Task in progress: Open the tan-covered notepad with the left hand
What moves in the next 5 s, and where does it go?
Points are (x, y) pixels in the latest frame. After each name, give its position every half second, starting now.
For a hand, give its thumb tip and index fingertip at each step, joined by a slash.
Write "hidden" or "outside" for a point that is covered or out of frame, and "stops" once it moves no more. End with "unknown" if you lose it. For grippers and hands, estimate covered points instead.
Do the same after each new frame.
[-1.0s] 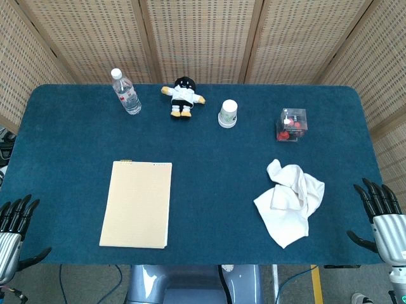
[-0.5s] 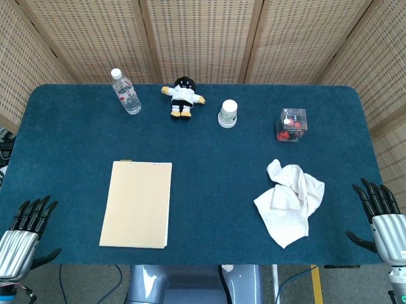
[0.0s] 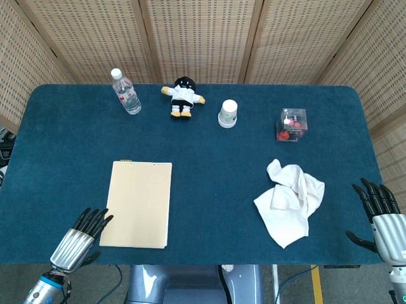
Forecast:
tan-covered notepad: (137, 203) (137, 203) (137, 203) (137, 203) (138, 201) (141, 197) (144, 194) (145, 194) (145, 194) (143, 200) (141, 213)
left robot hand: (100, 252)/(113, 216) (110, 250)/(124, 217) (108, 248)/(121, 214) (107, 245)/(119, 210) (107, 241)/(118, 208) (109, 236)/(120, 205) (115, 231)/(126, 197) (119, 228)/(131, 190) (122, 225)/(130, 197) (118, 225)/(122, 214) (108, 238)/(113, 227)

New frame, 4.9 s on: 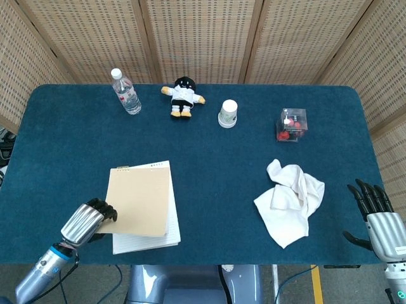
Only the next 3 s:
tan-covered notepad: (141, 207) (138, 237) (130, 234) (120, 205) (120, 197) stops
left robot hand: (110, 231)/(115, 220) (103, 264)/(107, 255) (88, 215)/(89, 207) (74, 160)/(68, 152) (80, 156)/(58, 124) (61, 169)/(31, 125) (48, 212)/(26, 165)

